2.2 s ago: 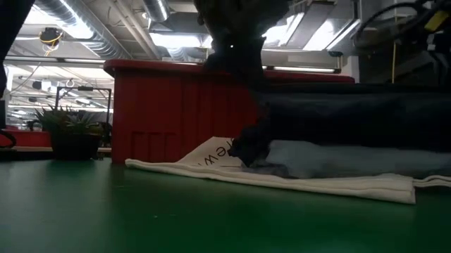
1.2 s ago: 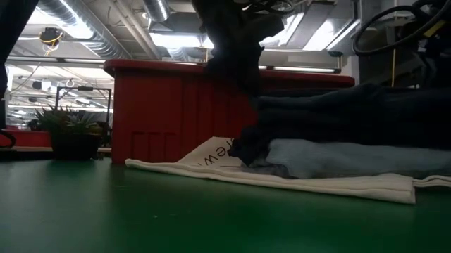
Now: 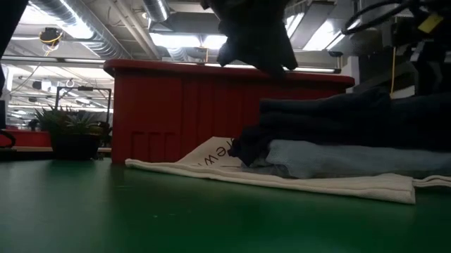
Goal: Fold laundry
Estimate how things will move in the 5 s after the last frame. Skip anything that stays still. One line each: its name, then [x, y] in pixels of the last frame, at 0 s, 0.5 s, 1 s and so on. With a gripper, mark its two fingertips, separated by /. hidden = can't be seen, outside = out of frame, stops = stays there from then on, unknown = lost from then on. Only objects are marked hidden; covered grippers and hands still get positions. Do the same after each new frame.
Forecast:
left gripper: [276, 79]/[293, 69] [274, 90]/[289, 83] [275, 92]/[289, 86] [285, 77]/[299, 68] [276, 101]/[289, 96] [266, 114]/[278, 110] [262, 118]/[273, 115] [272, 96]/[282, 90] [276, 44]/[287, 33] outside outside
right gripper: [421, 98]/[443, 96] [428, 105]/[446, 103] [432, 108]/[448, 106] [426, 100]/[446, 97] [428, 101]/[446, 99] [433, 105]/[448, 103] [437, 109]/[450, 107] [439, 107]/[450, 105] [437, 98]/[448, 95] [423, 94]/[440, 90] [421, 93]/[437, 90]

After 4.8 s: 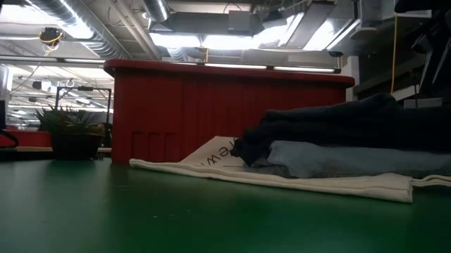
left gripper: outside outside [157, 60]/[162, 58] [233, 77]/[238, 74] [249, 82]/[258, 78] [254, 83]/[263, 79] stops
right gripper: [421, 93]/[437, 90] [421, 93]/[437, 90] outside [312, 15]/[321, 10] [301, 65]/[314, 61] [291, 98]/[306, 98] [284, 110]/[300, 110] [279, 111]/[294, 111] [274, 112]/[289, 112] [268, 124]/[280, 124] [261, 138]/[271, 138]

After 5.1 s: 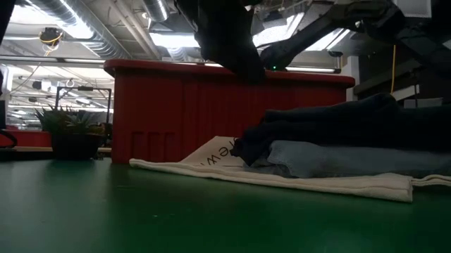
white leaf-print shirt: hidden hidden hidden hidden hidden [287, 99] [286, 71] [292, 59] [291, 58] [291, 58] [291, 48]
left gripper: [255, 84]/[264, 80] [255, 84]/[264, 80] [256, 84]/[265, 80] [256, 84]/[265, 79] [254, 73]/[263, 68] [238, 28]/[249, 22] outside outside [251, 20]/[263, 15] [260, 25]/[270, 20] outside
right gripper: [259, 141]/[269, 141] [264, 143]/[268, 143] [271, 128]/[276, 128] [279, 112]/[283, 112] [289, 87]/[293, 87] [291, 54]/[296, 53] [293, 11]/[299, 11] outside outside outside outside

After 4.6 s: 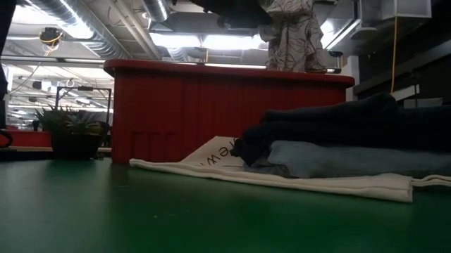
white leaf-print shirt: [291, 58] [291, 46] [278, 30] [266, 15] [252, 11] [233, 26] [228, 53] [224, 81] [223, 94] [224, 99] [228, 100]

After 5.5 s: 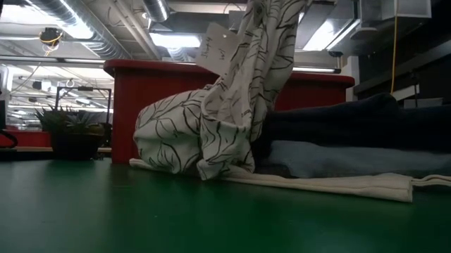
folded dark navy garment: [362, 115] [362, 115] [362, 115] [362, 115] [362, 115] [366, 115] [374, 115] stops
white leaf-print shirt: [229, 100] [229, 99] [229, 99] [229, 98] [265, 96] [297, 100] [314, 113] [317, 116] [319, 117] [323, 118] [321, 114]
cream canvas tote bag: [283, 174] [283, 174] [283, 174] [283, 174] [283, 174] [286, 175] [293, 177] stops
left gripper: outside outside outside outside outside outside [235, 49]/[244, 38] [200, 41]/[214, 30] [255, 101]/[278, 84] [290, 146]/[322, 130] [261, 136]/[294, 122]

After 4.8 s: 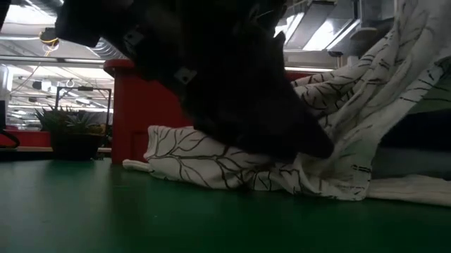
white leaf-print shirt: [328, 118] [310, 109] [321, 120] [332, 131] [335, 131] [336, 134] [338, 141] [338, 139] [334, 140] [323, 146] [321, 148]
left gripper: [295, 160]/[330, 151] [210, 100]/[238, 77] [223, 66]/[247, 49] [237, 32]/[255, 20] [292, 37]/[331, 22] [332, 54]/[374, 43] [354, 72]/[384, 72] [351, 56]/[378, 65] [315, 30]/[356, 44] [237, 14]/[285, 14] [175, 98]/[192, 96]

